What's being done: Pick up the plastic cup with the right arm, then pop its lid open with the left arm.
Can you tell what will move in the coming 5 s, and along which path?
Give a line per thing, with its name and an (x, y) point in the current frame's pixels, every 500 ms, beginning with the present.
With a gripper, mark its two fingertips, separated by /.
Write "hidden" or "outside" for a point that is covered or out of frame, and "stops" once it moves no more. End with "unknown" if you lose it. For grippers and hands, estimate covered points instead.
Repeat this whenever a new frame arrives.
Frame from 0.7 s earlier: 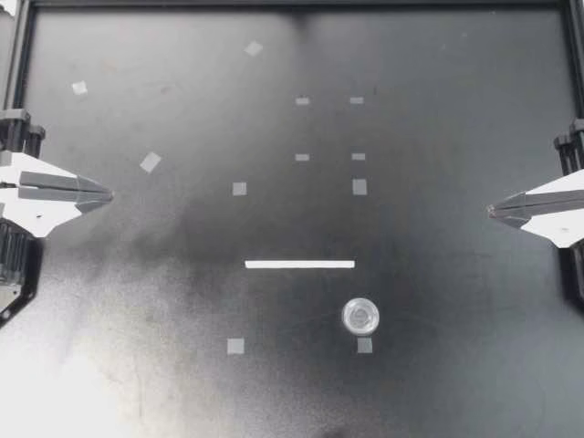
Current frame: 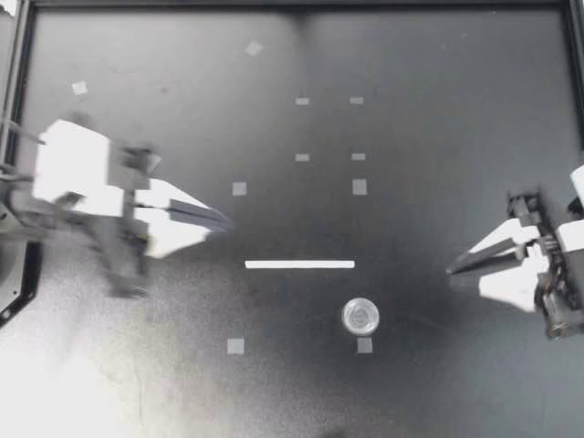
clear plastic cup: (360, 317) (360, 317) (360, 317) (360, 317) (358, 320) (357, 323) (356, 322) (381, 304) (378, 303) (369, 304) (362, 305)
clear plastic lid: (360, 316) (360, 316) (360, 316) (360, 316) (355, 319) (348, 322) (348, 321) (379, 303) (377, 302) (368, 303) (356, 307)
robot's left gripper: (219, 223)/(219, 223) (308, 290)/(308, 290) (330, 304)/(330, 304) (339, 310)/(339, 310) (339, 314)/(339, 314) (340, 316)/(340, 316) (340, 316)/(340, 316) (307, 281)/(307, 290) (310, 280)/(321, 273) (329, 293)/(334, 283) (333, 296)/(336, 288)
robot's right gripper: (460, 286)/(453, 259) (432, 326)/(427, 284) (398, 332)/(397, 292) (380, 338)/(379, 298) (370, 342)/(369, 301) (361, 343)/(361, 304) (360, 333)/(360, 311) (391, 318)/(385, 293) (389, 316)/(383, 287) (376, 318)/(370, 289) (364, 316)/(359, 289)

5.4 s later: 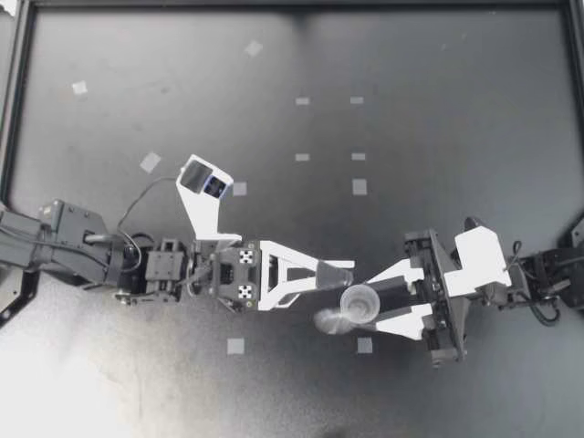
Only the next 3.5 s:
clear plastic cup: (360, 305) (387, 300) (388, 293) (390, 286) stops
clear plastic lid: (333, 321) (253, 352) stops
robot's left gripper: (336, 275)/(326, 276) (298, 247)/(292, 292) (282, 253)/(276, 316) stops
robot's right gripper: (361, 318)/(357, 292) (385, 318)/(378, 290) (389, 304)/(383, 276) stops

